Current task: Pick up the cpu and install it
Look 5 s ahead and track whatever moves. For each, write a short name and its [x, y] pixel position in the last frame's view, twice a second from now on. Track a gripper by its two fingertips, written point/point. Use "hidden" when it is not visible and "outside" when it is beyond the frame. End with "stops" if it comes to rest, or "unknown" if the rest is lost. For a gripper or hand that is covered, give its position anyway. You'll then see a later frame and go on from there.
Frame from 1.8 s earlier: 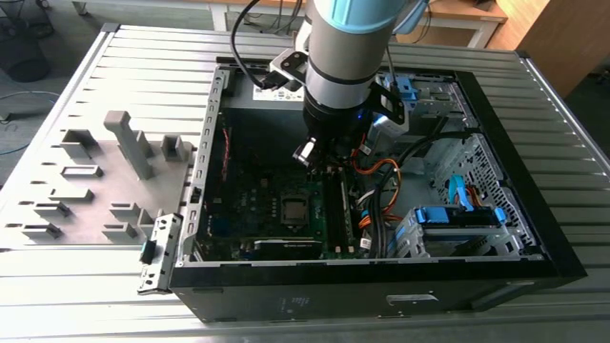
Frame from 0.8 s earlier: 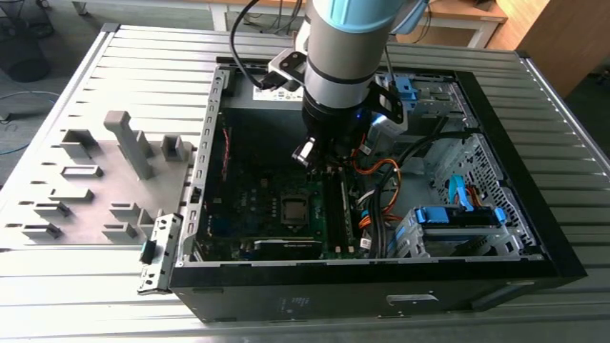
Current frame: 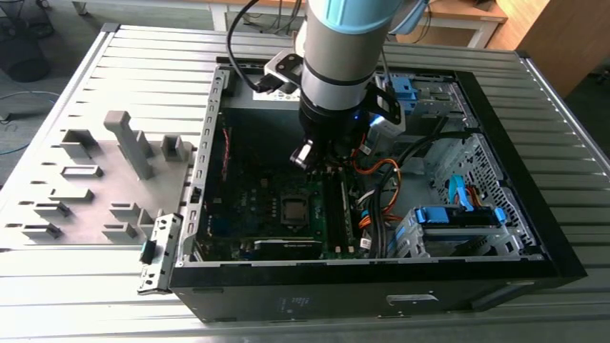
gripper: [320, 165]/[319, 166] [319, 167]/[319, 167] [319, 169]/[319, 169] [319, 171]/[319, 171] [319, 174]/[319, 174] [318, 177]/[318, 177] [317, 179]/[317, 180] [316, 182]/[316, 182] [316, 182]/[316, 182] [316, 185]/[316, 186] [316, 189]/[316, 189]

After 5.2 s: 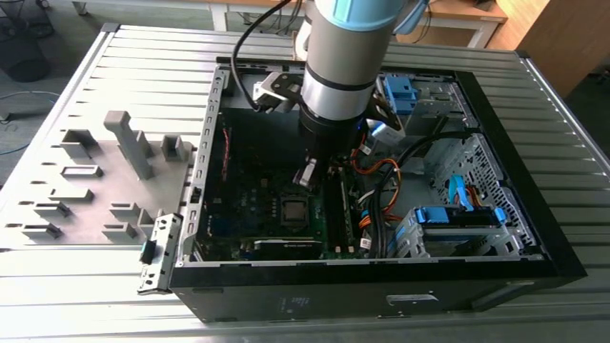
gripper: [316, 190]/[316, 190] [316, 194]/[316, 194] [316, 198]/[316, 198] [317, 202]/[316, 203] [317, 207]/[317, 208] [317, 208]/[317, 209] stops

